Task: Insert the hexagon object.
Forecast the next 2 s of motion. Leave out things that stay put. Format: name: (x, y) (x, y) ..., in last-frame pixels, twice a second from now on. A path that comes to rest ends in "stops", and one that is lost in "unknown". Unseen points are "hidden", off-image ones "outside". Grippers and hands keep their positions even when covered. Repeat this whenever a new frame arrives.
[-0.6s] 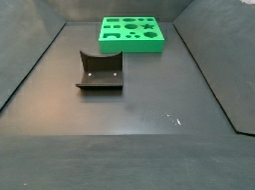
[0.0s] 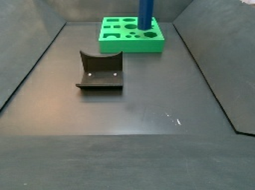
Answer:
blue hexagonal peg: (146, 10) (151, 15) (155, 20) (158, 24) (160, 27)
green shape board: (131, 35) (131, 35) (133, 35) (136, 36) (138, 37)

